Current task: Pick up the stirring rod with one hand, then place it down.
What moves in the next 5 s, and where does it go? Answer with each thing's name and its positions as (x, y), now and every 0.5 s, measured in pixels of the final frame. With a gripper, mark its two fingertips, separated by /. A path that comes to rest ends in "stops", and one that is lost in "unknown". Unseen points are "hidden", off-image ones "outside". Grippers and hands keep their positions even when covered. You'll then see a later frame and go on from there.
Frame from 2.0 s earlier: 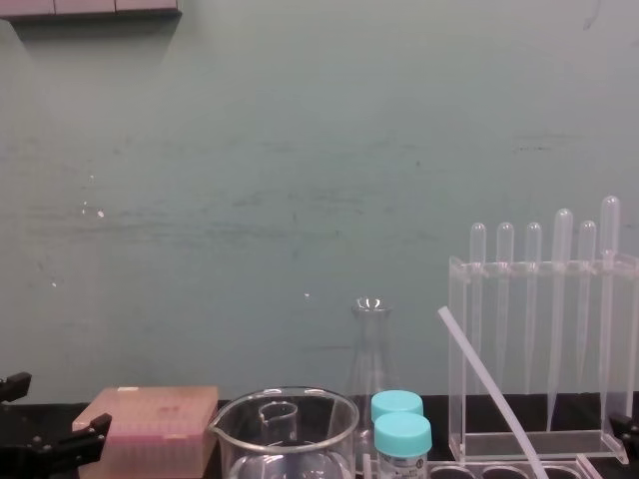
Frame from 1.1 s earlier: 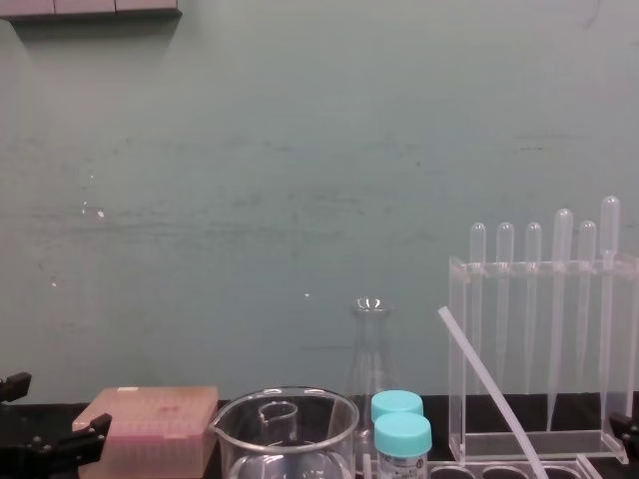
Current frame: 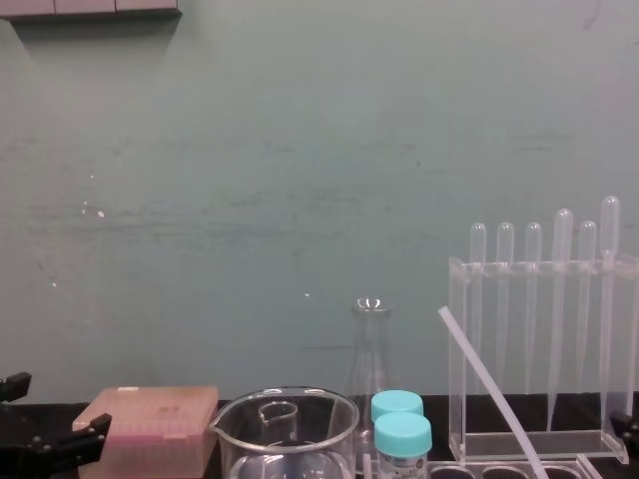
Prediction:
white stirring rod: (513, 424) (513, 424) (513, 424) (513, 424) (514, 425) (514, 425) (513, 425) (513, 424) (514, 420) (519, 385) (537, 285)
right black gripper: (614, 421)/(637, 392) (595, 294)/(637, 245) (490, 299)/(553, 243) (441, 320)/(507, 264) (431, 350)/(489, 302) (420, 380)/(471, 340) (433, 373)/(461, 350) (447, 365)/(456, 358) (448, 360)/(457, 354) (459, 321)/(469, 314) (493, 208)/(505, 202)

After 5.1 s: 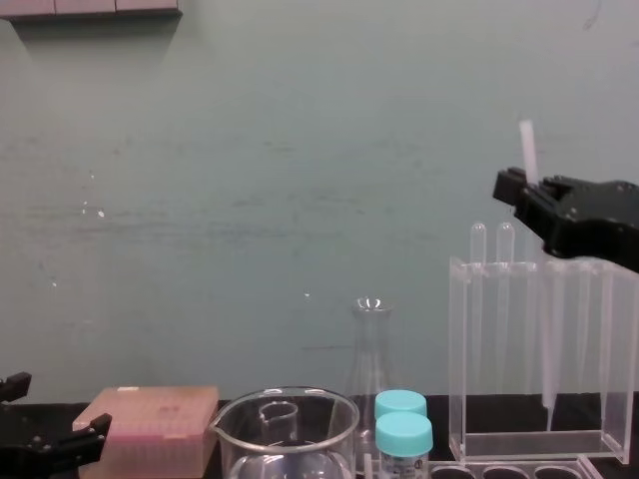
white stirring rod: (541, 264) (555, 274) (569, 284) (580, 291) stops
right black gripper: (500, 186)/(512, 180) (512, 195)/(525, 189) (524, 204)/(537, 198) (534, 212)/(547, 206) stops

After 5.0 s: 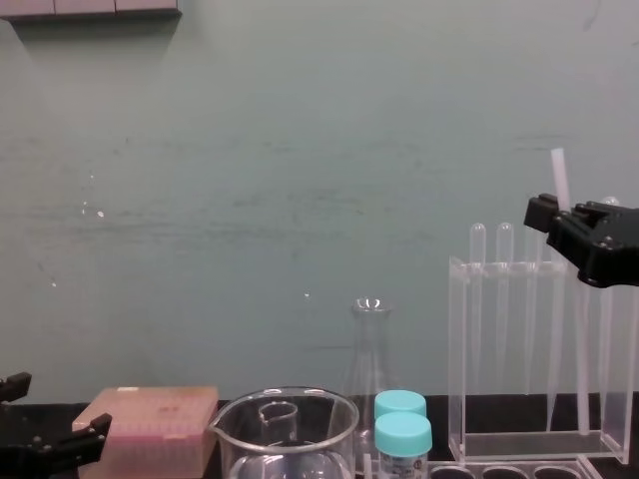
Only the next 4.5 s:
white stirring rod: (577, 291) (555, 327) (534, 363) (529, 391) (528, 416) (514, 421) stops
right black gripper: (531, 212)/(544, 206) (507, 250)/(518, 244) (482, 289)/(492, 282) (475, 319)/(484, 312) (471, 346)/(480, 339) (459, 348)/(480, 332) (447, 355)/(489, 324) (479, 304)/(537, 270) (552, 315)/(613, 286) (588, 397)/(637, 374)

